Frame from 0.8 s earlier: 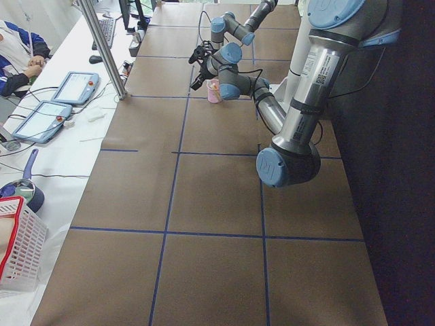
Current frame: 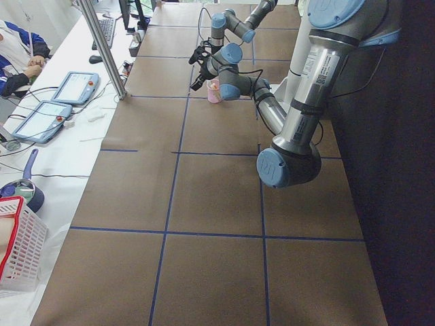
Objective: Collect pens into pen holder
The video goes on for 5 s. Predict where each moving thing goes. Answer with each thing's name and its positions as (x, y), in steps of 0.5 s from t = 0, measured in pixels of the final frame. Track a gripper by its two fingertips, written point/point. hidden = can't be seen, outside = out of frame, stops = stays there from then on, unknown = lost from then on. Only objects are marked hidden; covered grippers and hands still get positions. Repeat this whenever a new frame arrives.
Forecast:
purple pen: hidden hidden hidden (207, 58) (209, 68) (211, 75) (213, 79) (214, 86) (215, 90) stops
robot's left gripper: (192, 88)/(200, 75) (193, 98)/(201, 85) (190, 111)/(197, 97) (184, 127)/(193, 113) (183, 138)/(192, 124) (183, 142)/(192, 128) (183, 143)/(192, 129) (183, 143)/(192, 129) (182, 144)/(191, 129) (176, 148)/(184, 132) (168, 166)/(176, 147)
robot's right gripper: (217, 72)/(217, 71) (210, 61)/(210, 59) (200, 53)/(200, 52) (204, 58)/(204, 57) (203, 67)/(202, 66) (204, 73)/(203, 71) (207, 77)/(206, 75) (209, 79)/(207, 75) (213, 79)/(207, 69) (206, 65)/(201, 55) (199, 36)/(195, 29)

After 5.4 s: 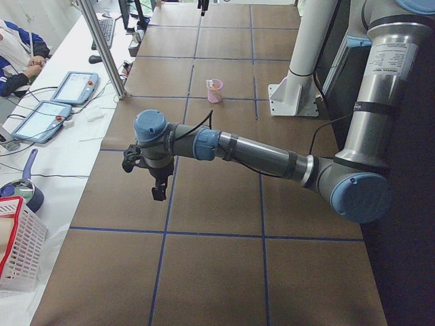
robot's left gripper: (164, 197)/(171, 175) (177, 235)/(180, 209) (184, 244)/(187, 218) (186, 247)/(188, 221) (187, 255)/(189, 229) (186, 256)/(188, 230) (181, 246)/(184, 220) (181, 241)/(185, 216) (183, 243)/(187, 218) stops
robot's right gripper: (202, 18)/(199, 11) (212, 9)/(212, 4) (218, 10)/(219, 5) (219, 5)/(220, 2) (220, 2)/outside outside stops

